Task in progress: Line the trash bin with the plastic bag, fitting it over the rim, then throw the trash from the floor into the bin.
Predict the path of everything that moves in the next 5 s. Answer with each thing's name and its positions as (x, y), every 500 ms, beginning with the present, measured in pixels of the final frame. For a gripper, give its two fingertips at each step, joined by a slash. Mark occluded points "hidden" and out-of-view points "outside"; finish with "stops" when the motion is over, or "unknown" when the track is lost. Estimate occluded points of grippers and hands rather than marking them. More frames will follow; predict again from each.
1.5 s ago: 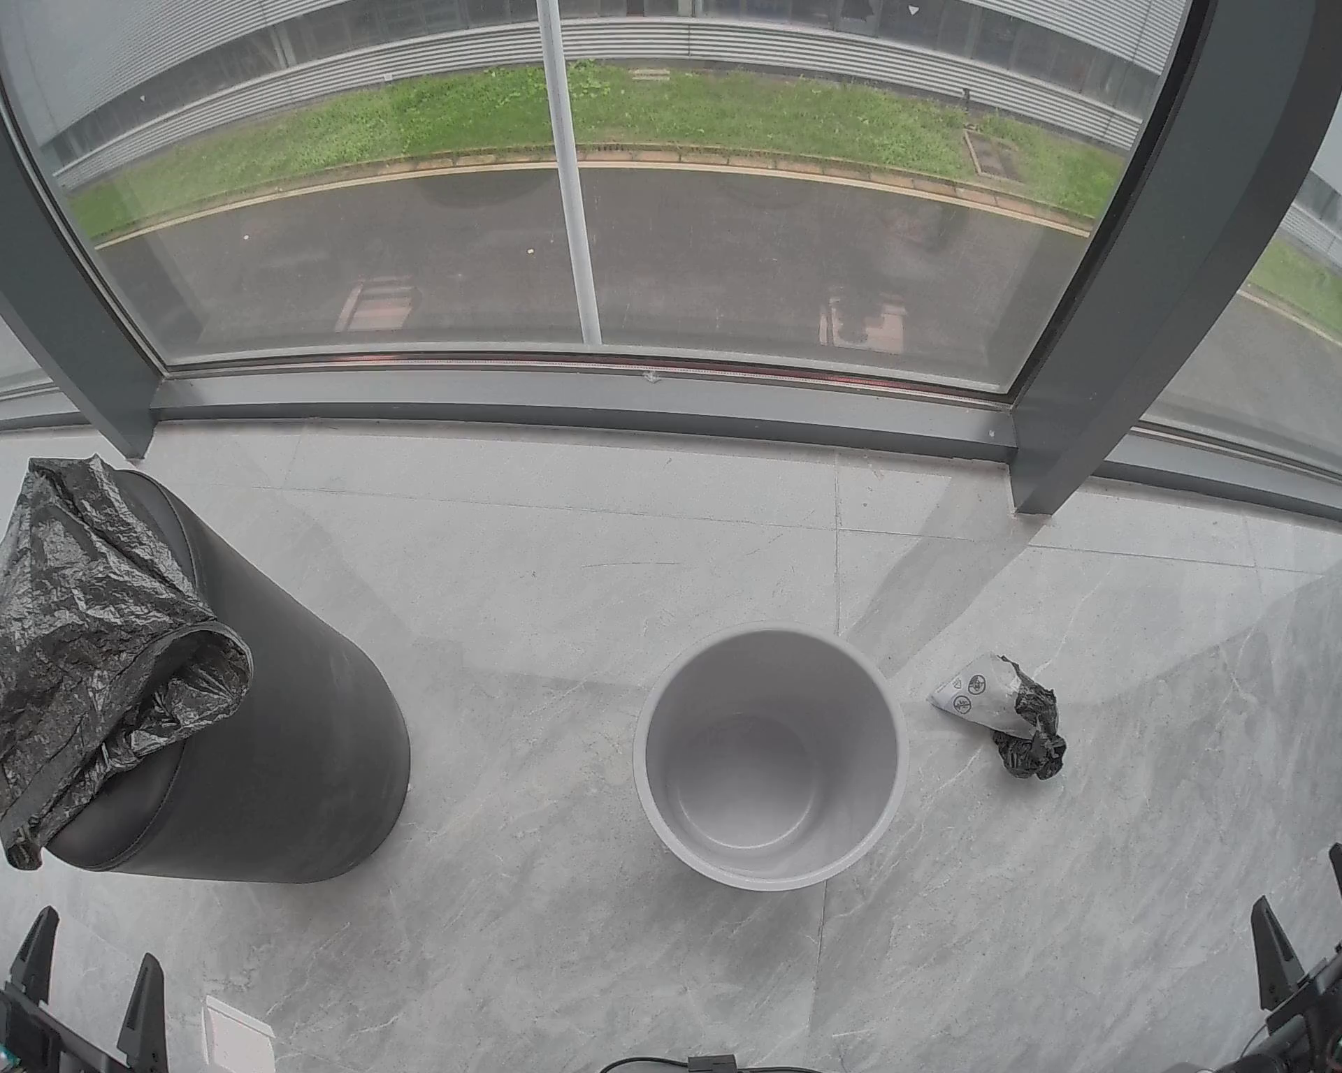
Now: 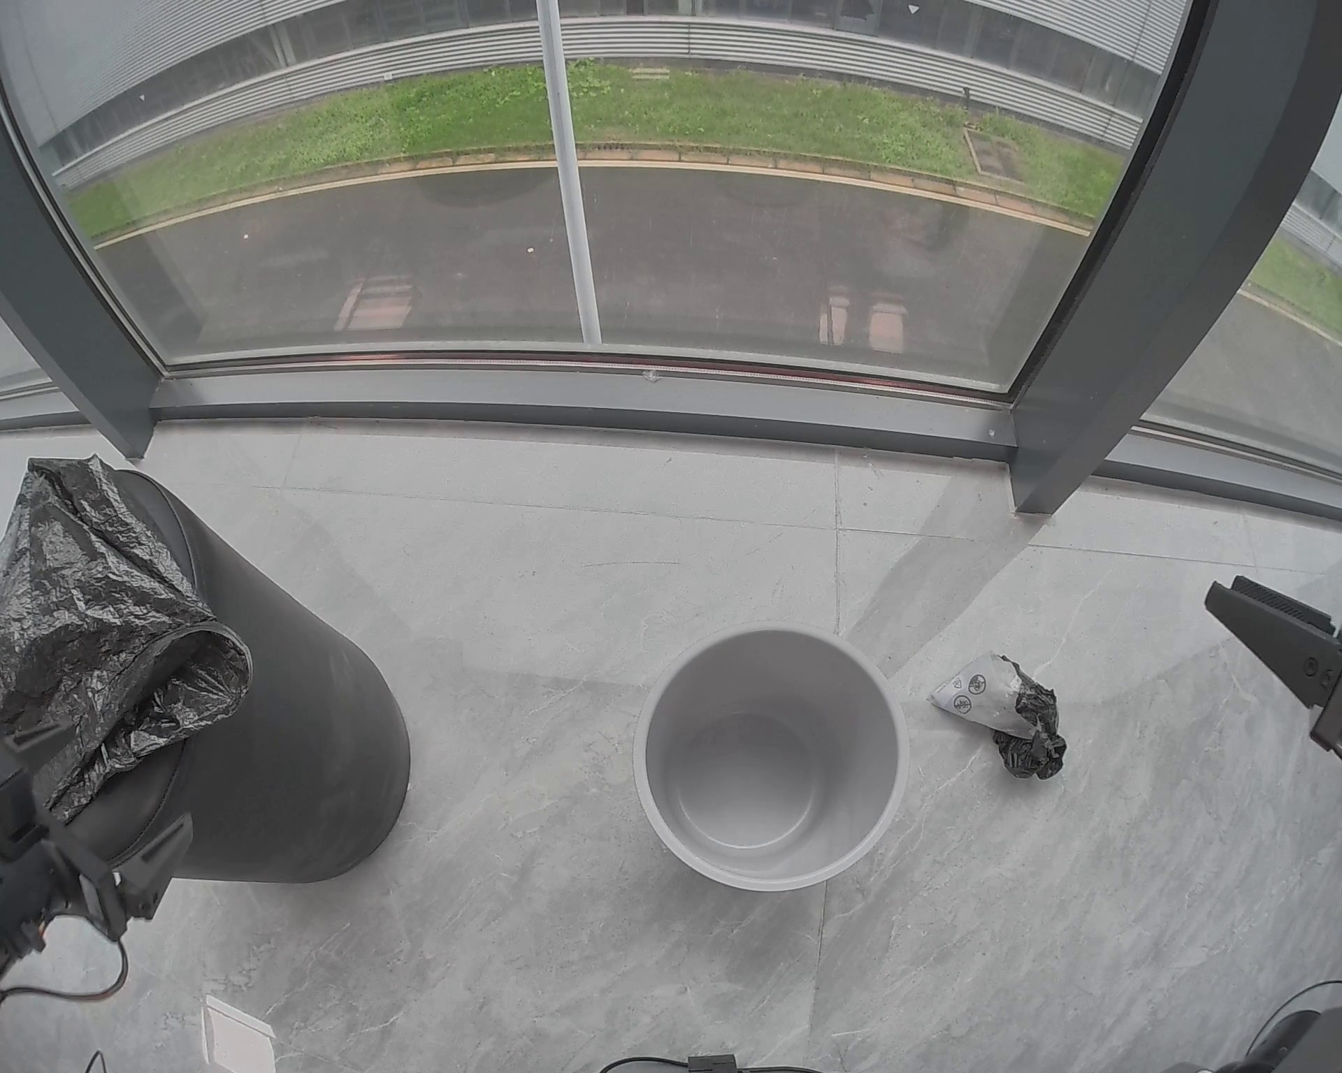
black plastic bag: (101, 646) (99, 646) (98, 646) (96, 646) (96, 646) (96, 646) (97, 646) (100, 646) (96, 642) (115, 633) (153, 622)
robot's left gripper: (83, 735)/(191, 824) (178, 592)/(276, 693) (169, 550)/(263, 647) (160, 534)/(258, 632) (112, 532)/(224, 634) (74, 579)/(186, 678) (108, 610)/(207, 707) (136, 577)/(232, 669) (175, 615)/(193, 631) (177, 532)/(182, 532) (237, 493)/(239, 489)
robot's right gripper: (1219, 591)/(1240, 584) (1159, 613)/(1189, 608) (1166, 603)/(1199, 603) (1175, 591)/(1211, 597) (1166, 608)/(1203, 613) (1159, 634)/(1198, 637) stops

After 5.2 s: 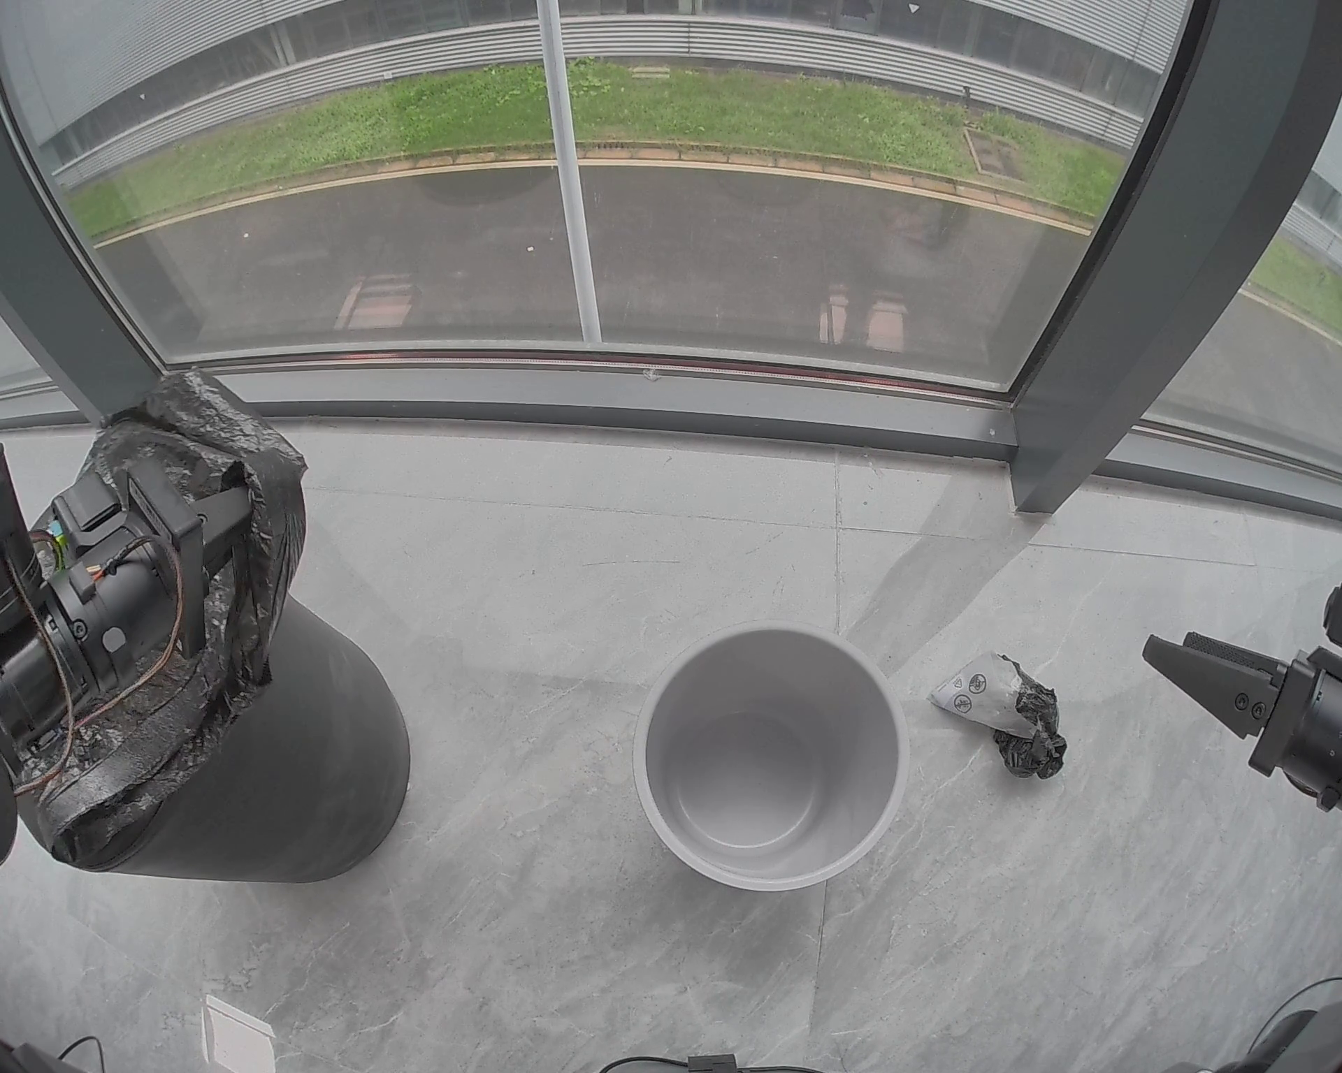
black plastic bag: (168, 618) (283, 631) (436, 613) (564, 563) (573, 534) (590, 506) (606, 478) (614, 460) (608, 457) (589, 455) (581, 489)
robot's left gripper: (291, 505)/(291, 500) (356, 615)/(354, 608) (463, 478)/(463, 470) (559, 510)/(564, 507) (647, 442)/(654, 437) (655, 372)/(663, 366) (640, 360)/(647, 353) (634, 352)/(641, 345) (612, 339)/(619, 331) (590, 319)/(596, 311) (583, 361)/(589, 354)
robot's right gripper: (1155, 645)/(1191, 641) (1113, 692)/(1149, 664) (974, 728)/(1039, 672) (926, 722)/(1004, 670) (794, 769)/(908, 712) (736, 805)/(854, 744) (675, 763)/(800, 708) (644, 800)/(769, 741) (639, 754)/(765, 699) (620, 730)/(747, 676) (700, 736)/(705, 733)

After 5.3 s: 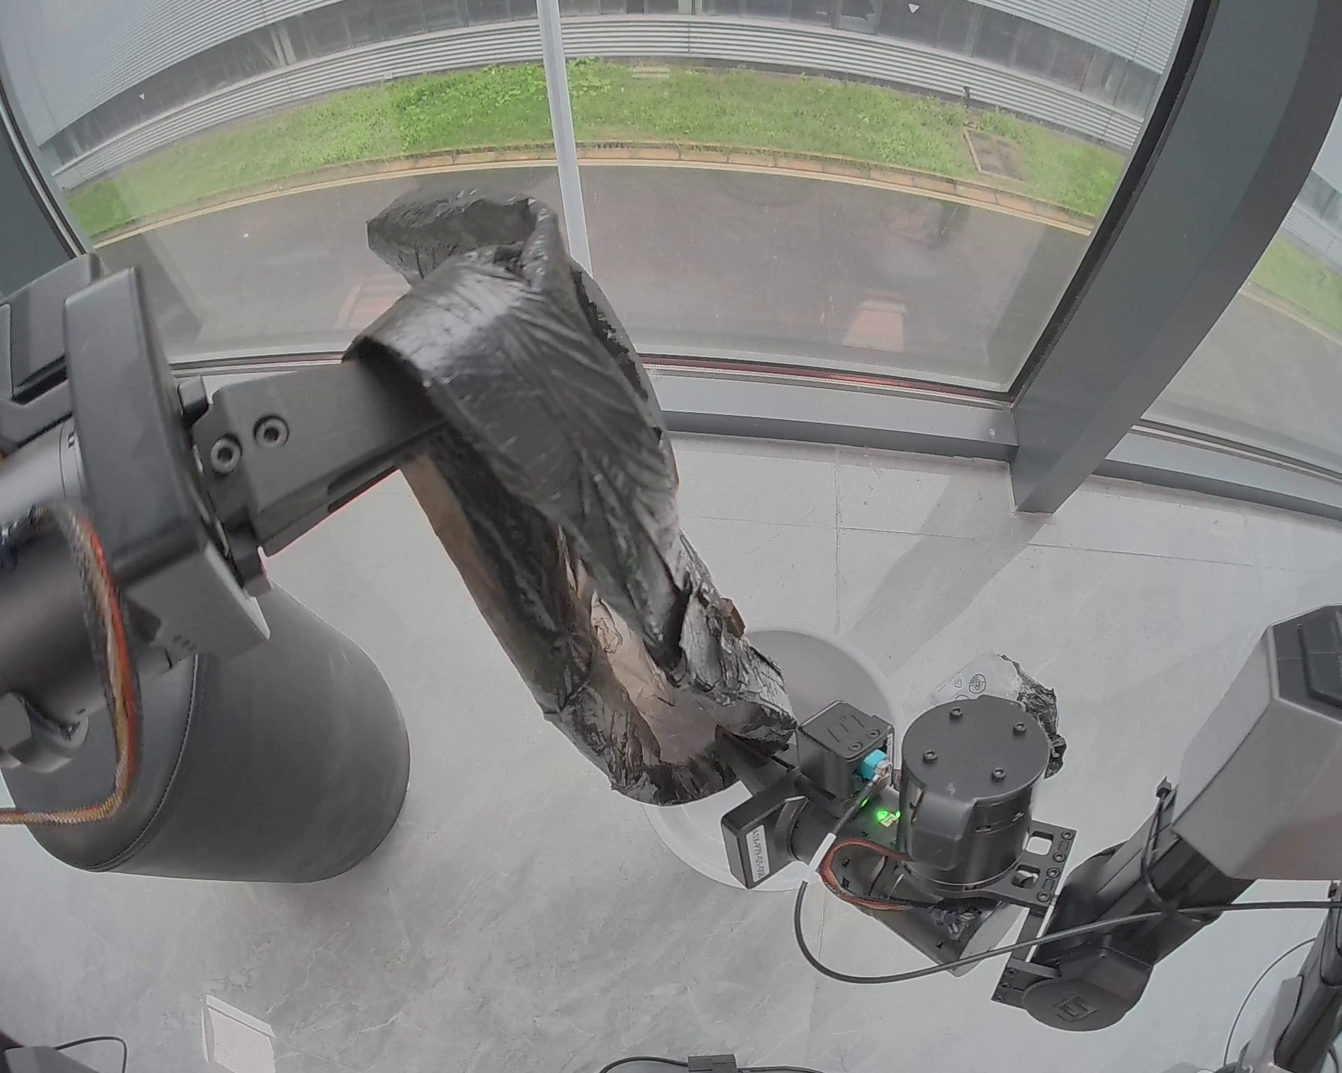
black plastic bag: (577, 513) (587, 650) (681, 717) (746, 756) (789, 809) (795, 845) (769, 824) (751, 803) (751, 796) stops
robot's left gripper: (542, 403)/(547, 396) (486, 516)/(489, 512) (497, 587)/(500, 583) (580, 652)/(582, 648) (603, 714)/(604, 709) (622, 776)/(624, 772) (638, 764)/(640, 760) (641, 759)/(643, 755) (639, 743)/(641, 740) (631, 726)/(633, 723) (629, 722)/(631, 718)
robot's right gripper: (722, 734)/(728, 731) (786, 825)/(790, 822) (874, 809)/(878, 806) (941, 813)/(943, 812) (981, 903)/(983, 901) (981, 919)/(983, 917) (894, 869)/(897, 868) (858, 840)/(861, 839) (862, 821)/(864, 821) (862, 786)/(864, 786) (862, 807)/(864, 807)

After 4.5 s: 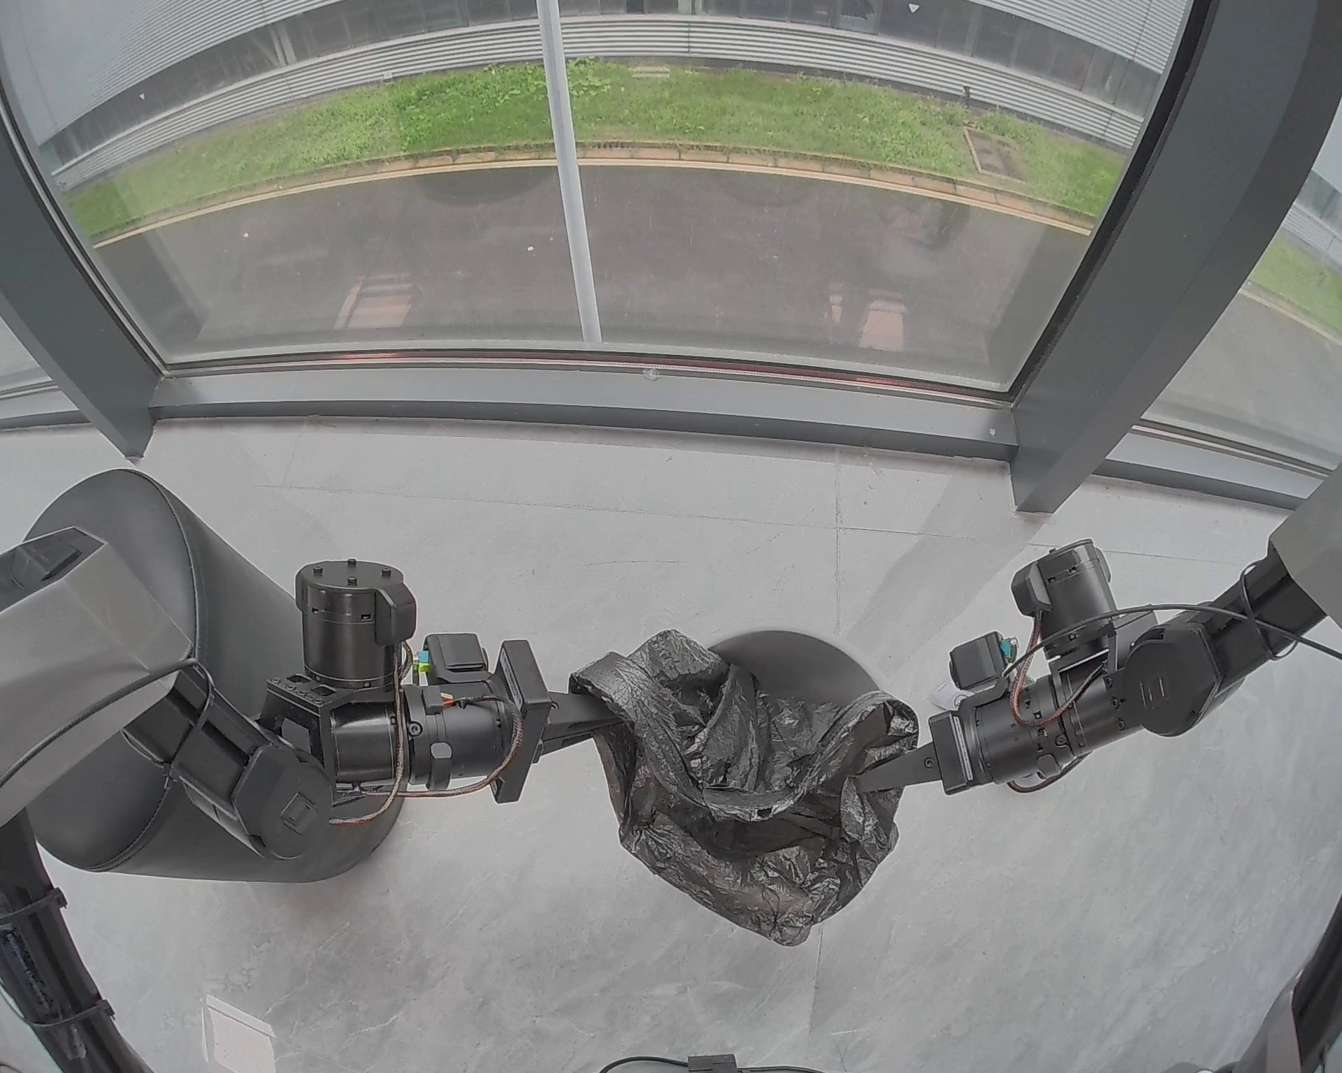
robot's right gripper: (862, 786)/(864, 786) (862, 807)/(864, 807) (882, 829)/(885, 828) (883, 826)/(927, 809) (911, 791)/(976, 757) (791, 803)/(890, 726) (731, 852)/(826, 766) (737, 869)/(829, 786) (752, 853)/(844, 771) (756, 818)/(850, 739) (787, 747)/(891, 686)

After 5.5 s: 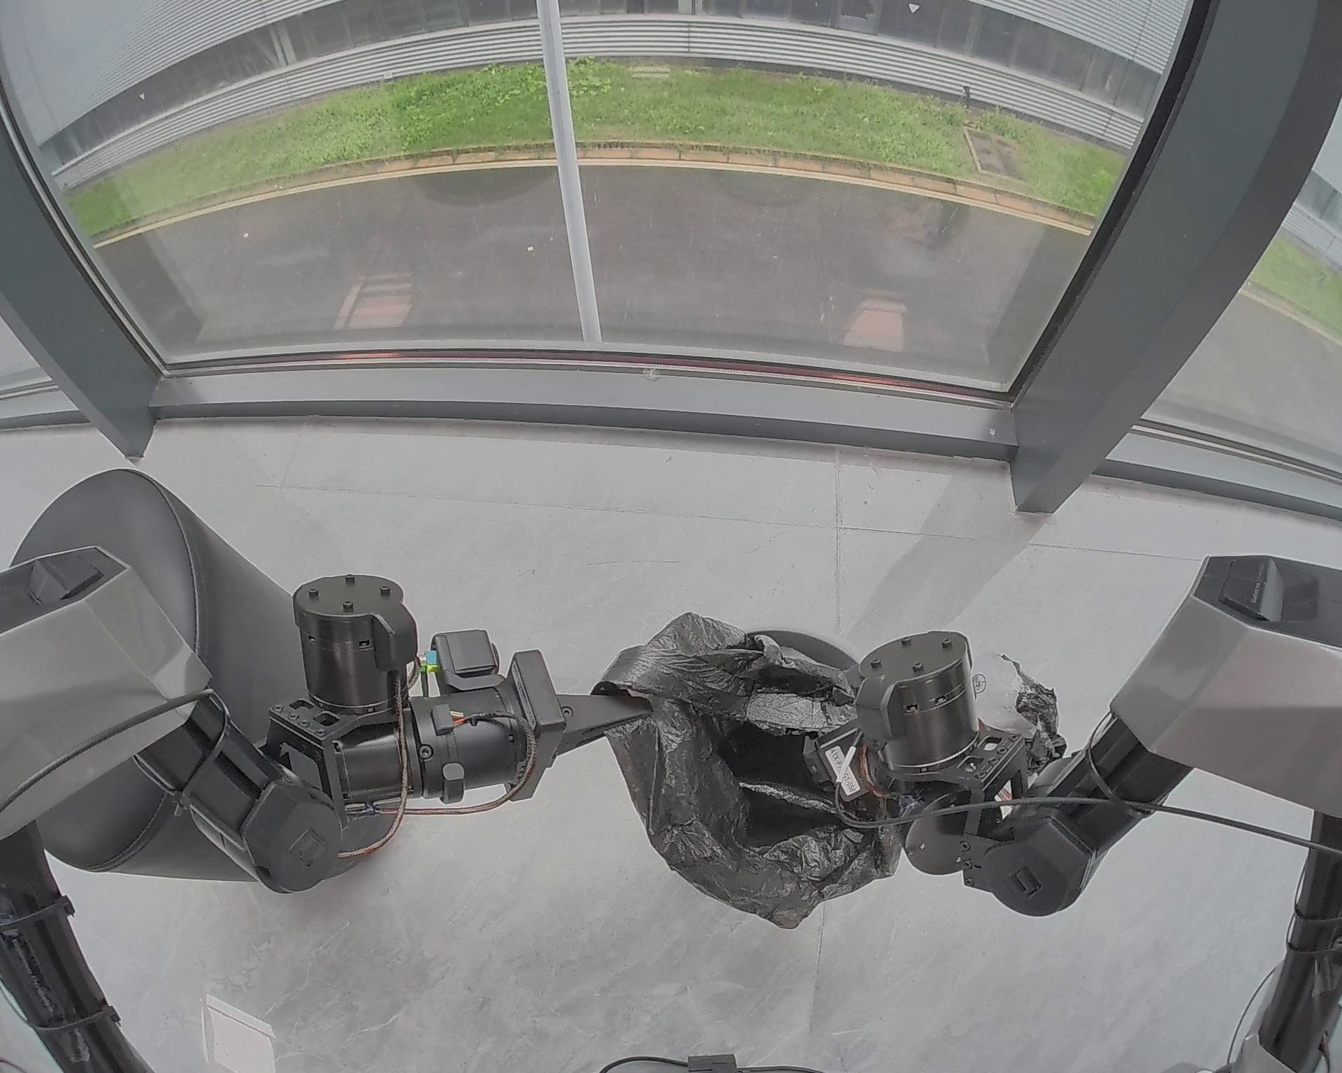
black plastic bag: (753, 765) (750, 761) (752, 754) (760, 744) (763, 743) (763, 743) (762, 736) stops
robot's left gripper: (647, 722)/(649, 719) (619, 732)/(622, 731) (614, 734)/(617, 733) (626, 717)/(629, 716) (623, 714)/(626, 714) (572, 706)/(655, 691) (517, 591)/(626, 584) (517, 586)/(634, 607) (420, 583)/(512, 562) (271, 548)/(333, 509) (261, 540)/(321, 499)
robot's right gripper: (821, 719)/(925, 664) (851, 690)/(956, 642) (858, 644)/(963, 610) (879, 624)/(980, 601) (874, 628)/(974, 607) stops

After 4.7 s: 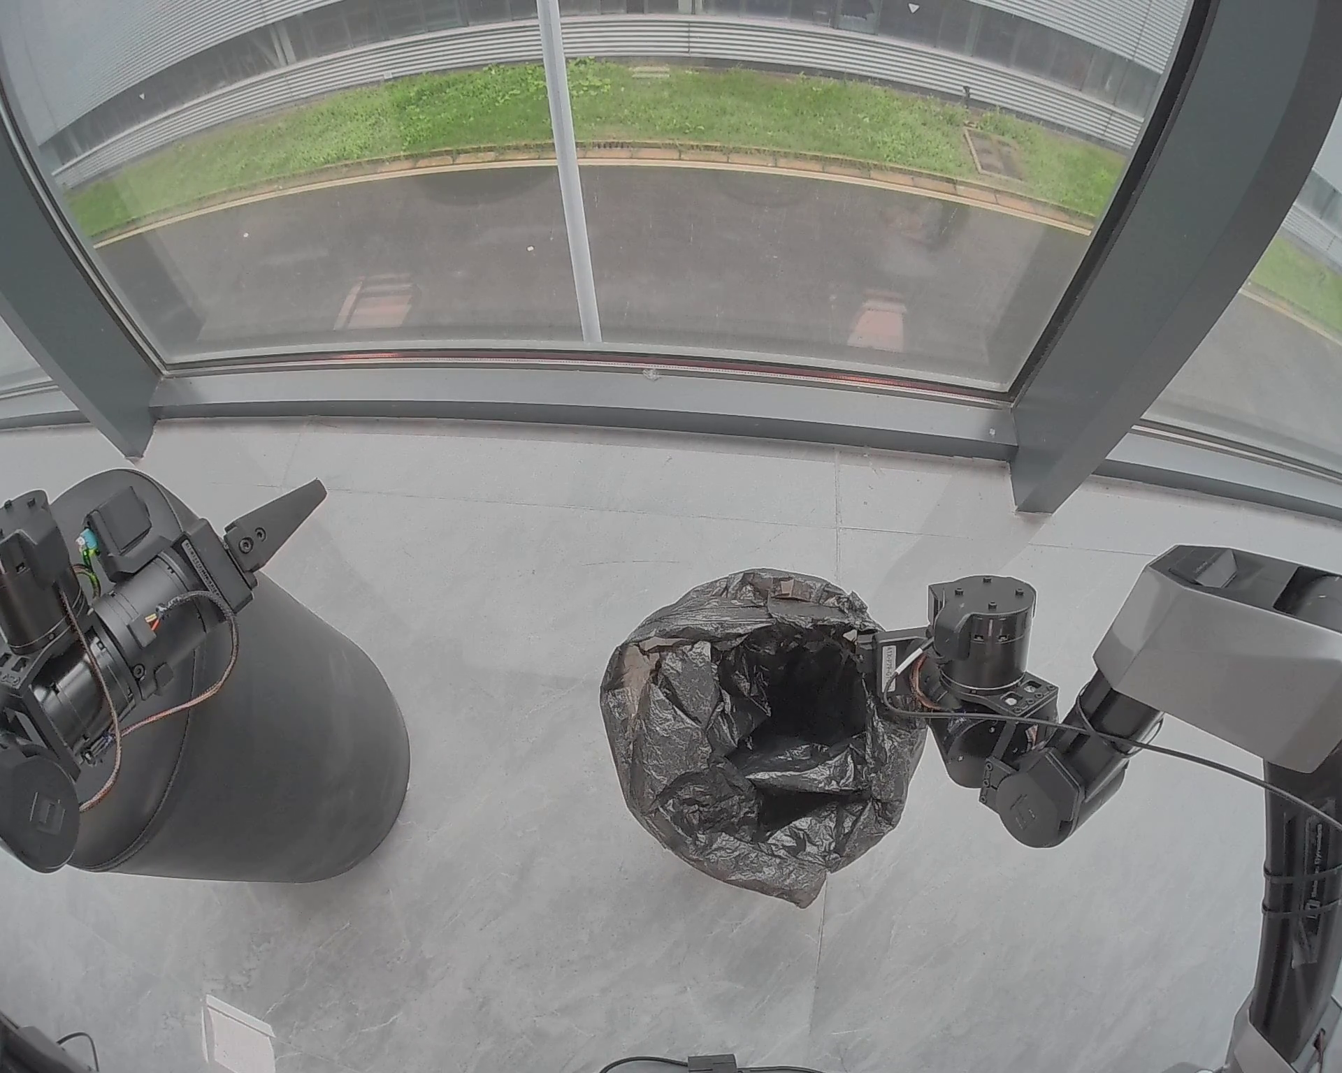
robot's left gripper: (263, 542)/(324, 502) (261, 540)/(321, 499) (261, 542)/(321, 500) (263, 546)/(324, 505) (267, 551)/(328, 510) (272, 556)/(333, 516) (275, 561)/(337, 522) (275, 563)/(337, 524) (276, 564)/(338, 525) stops
robot's right gripper: (868, 619)/(968, 607) (858, 630)/(958, 613) (836, 571)/(935, 566) (818, 605)/(912, 606) (817, 597)/(907, 604) (812, 612)/(898, 623) (813, 616)/(899, 629) (796, 586)/(887, 603) (674, 563)/(783, 574) (611, 610)/(724, 616) (608, 640)/(718, 644)

